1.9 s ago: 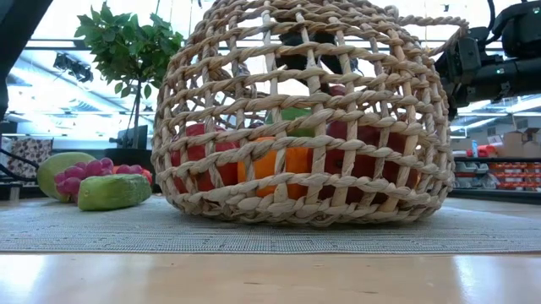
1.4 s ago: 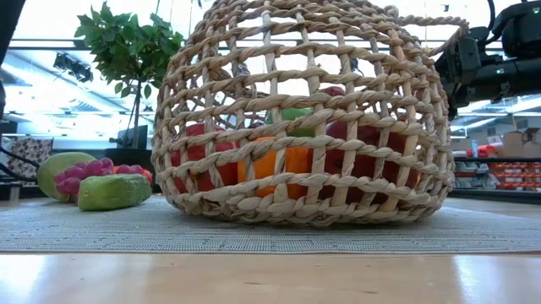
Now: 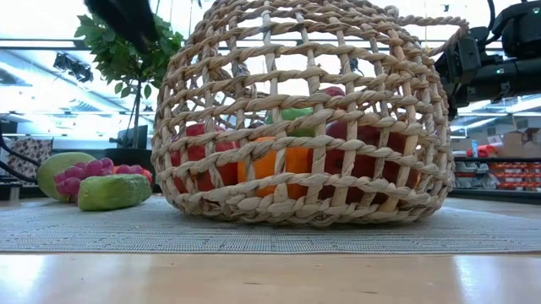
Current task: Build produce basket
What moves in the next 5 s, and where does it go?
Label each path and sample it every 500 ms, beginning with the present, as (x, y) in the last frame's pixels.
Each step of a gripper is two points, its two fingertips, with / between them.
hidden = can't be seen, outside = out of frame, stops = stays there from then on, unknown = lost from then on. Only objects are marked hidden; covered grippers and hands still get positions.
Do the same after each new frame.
green pear: (68, 177) (68, 177) (68, 177) (68, 177) (68, 177) (55, 177) (31, 177) (24, 176) (37, 156) (56, 157) (70, 160)
green cucumber: (114, 192) (114, 192) (114, 192) (114, 192) (114, 192) (114, 192) (114, 192) (114, 192) (127, 192) (133, 192) (138, 193)
purple grape bunch: (96, 180) (96, 180) (96, 180) (96, 180) (96, 180) (96, 180) (88, 181) (95, 181) (111, 181) (117, 181) (117, 182)
dark red fruit: (332, 103) (332, 103) (332, 103) (332, 104) (332, 129) (318, 142) hidden hidden hidden hidden hidden
robot's left gripper: (144, 51)/(154, 43) (103, 124)/(107, 105) (74, 136)/(84, 140) (89, 130)/(59, 141) (99, 148)/(56, 159) (88, 164)/(46, 173) (63, 170)/(22, 181) (52, 169)/(25, 176) (80, 149)/(62, 148) (87, 153)/(68, 152) (96, 150)/(74, 149)

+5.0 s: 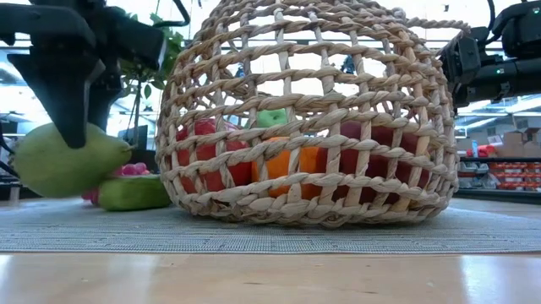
green pear: (70, 160) (100, 106) hidden hidden hidden hidden hidden hidden hidden (314, 45) (313, 60)
robot's left gripper: (96, 150)/(74, 149) (119, 110)/(102, 93) outside outside outside outside outside outside outside (321, 44)/(308, 59) (313, 66)/(314, 69)

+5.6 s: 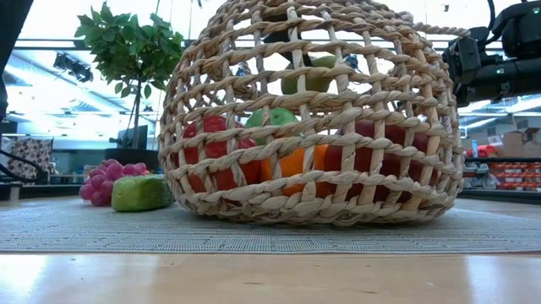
green pear: (311, 78) (317, 118) (318, 126) stops
long red pepper: (127, 179) (127, 179) (127, 179) (127, 179) (127, 179) (127, 179) (127, 179) (127, 179) (127, 179) (116, 180) (110, 181)
robot's left gripper: (308, 70)/(306, 74) (309, 66)/(309, 72) (322, 34)/(328, 37) outside outside (135, 38)/(137, 35) (112, 114)/(131, 120) (117, 149)/(129, 165) (115, 161)/(122, 181) (108, 168)/(116, 191) (109, 170)/(111, 191)

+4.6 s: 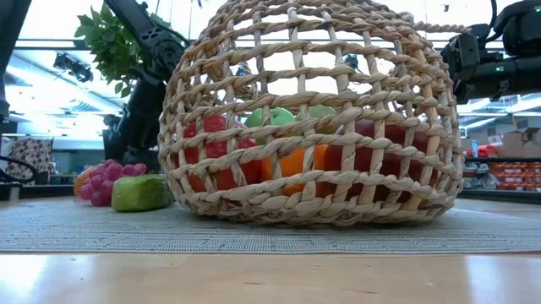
long red pepper: (113, 181) (109, 181) (122, 169) hidden hidden hidden hidden hidden hidden hidden hidden
robot's left gripper: (107, 168)/(115, 191) (109, 171)/(111, 190) (115, 169)/(119, 181) (178, 114)/(191, 114) (256, 4)/outside outside outside outside outside outside outside

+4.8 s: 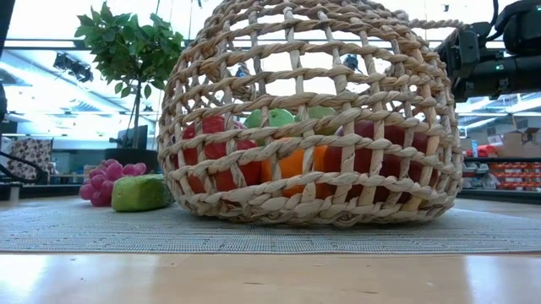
long red pepper: hidden (323, 24) (325, 19) (321, 8) (319, 34) (311, 62) (308, 83) (334, 105) (350, 116) stops
robot's left gripper: outside (319, 25)/outside (315, 29)/outside (316, 27)/outside (323, 39)/(339, 1) (309, 71)/(303, 48) (317, 83)/(300, 73) (323, 62)/(312, 40) (277, 7)/outside outside outside

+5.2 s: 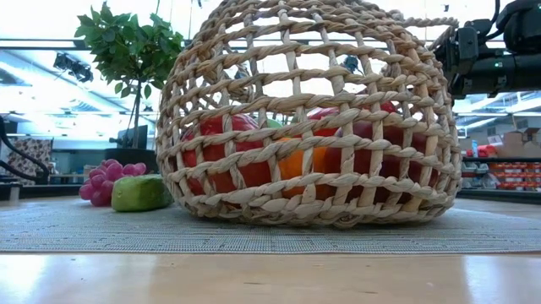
green cucumber: (145, 193) (145, 193) (145, 193) (145, 193) (144, 192) (140, 181) (126, 103) (144, 36) (188, 2) hidden hidden
robot's left gripper: outside (113, 122)/(112, 115) (108, 154)/(111, 155) (120, 154)/(135, 158) (117, 192)/(139, 200) (122, 194)/(138, 199) (105, 132)/(114, 136) (79, 21)/(80, 6) outside outside outside

